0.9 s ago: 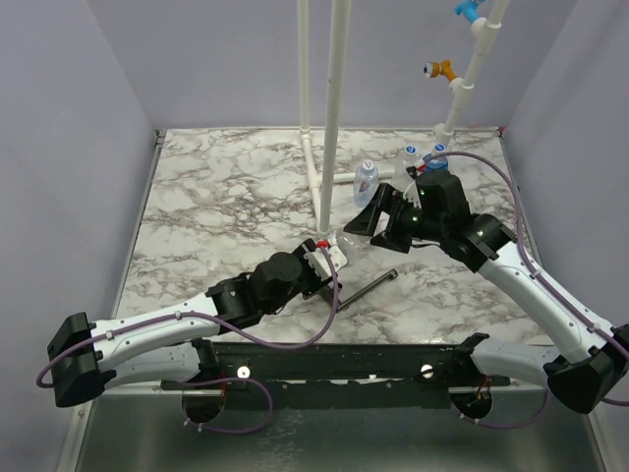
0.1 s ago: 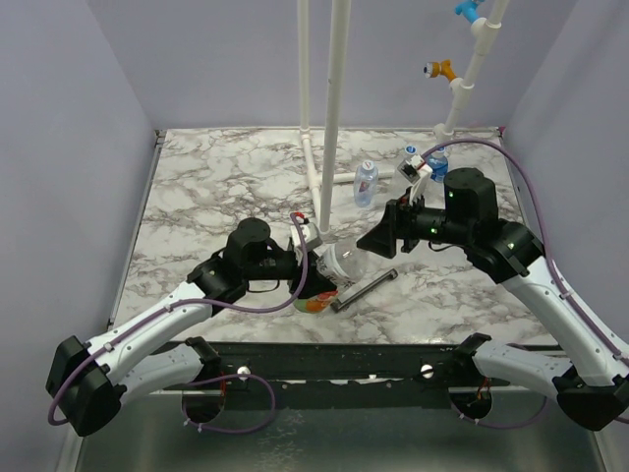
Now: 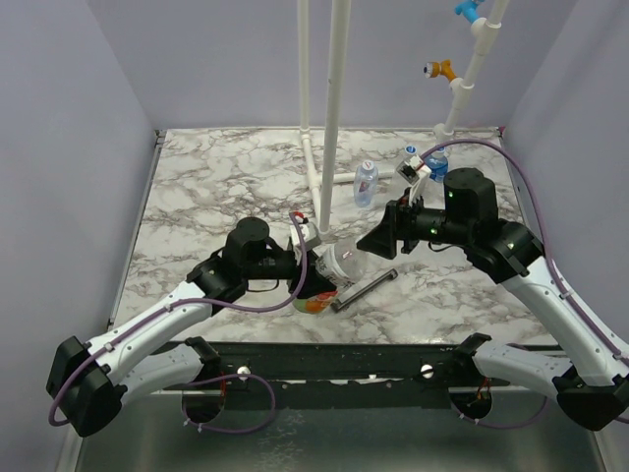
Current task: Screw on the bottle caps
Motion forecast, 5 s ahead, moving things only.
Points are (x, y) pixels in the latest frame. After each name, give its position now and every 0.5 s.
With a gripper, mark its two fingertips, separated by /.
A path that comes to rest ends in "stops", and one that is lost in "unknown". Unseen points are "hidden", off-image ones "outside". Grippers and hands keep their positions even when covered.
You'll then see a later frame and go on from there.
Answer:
clear bottle with orange and green label: (332, 275) (332, 276) (332, 273) (335, 260) (337, 247) (354, 239) (370, 232) (378, 227) (378, 228) (380, 227) (382, 222)
robot's left gripper: (332, 271)/(336, 286) (334, 271)/(337, 286) (332, 268)/(337, 282) (325, 258)/(335, 272) (330, 241)/(341, 256) (376, 230)/(386, 243) (372, 232)/(383, 244) (375, 224)/(386, 236) (374, 225)/(385, 237) (364, 220)/(390, 243) (355, 217)/(384, 237)
robot's right gripper: (358, 243)/(371, 232) (357, 246)/(367, 236) (359, 239)/(364, 236) (359, 234)/(365, 236) (357, 225)/(381, 240) (435, 192)/(456, 207) (397, 195)/(431, 208) (398, 197)/(423, 205) (398, 200)/(409, 203) (397, 200)/(405, 201) (402, 192)/(410, 193)

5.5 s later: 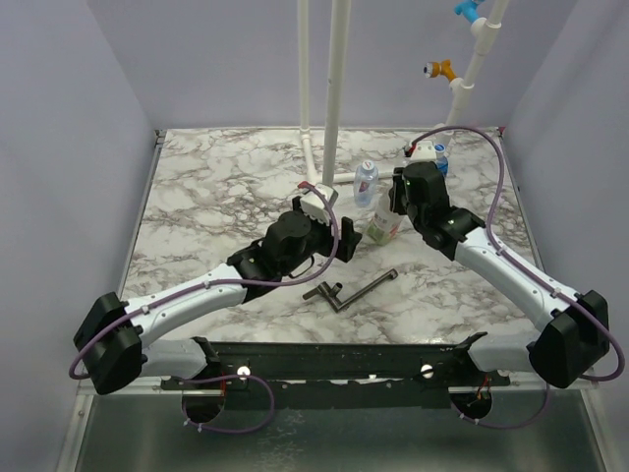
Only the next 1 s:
robot's left gripper: (329, 219)/(360, 234) (314, 222)/(347, 236) (307, 219)/(341, 231)
robot's right gripper: (396, 191)/(404, 190) (386, 196)/(407, 194) (378, 186)/(414, 185)

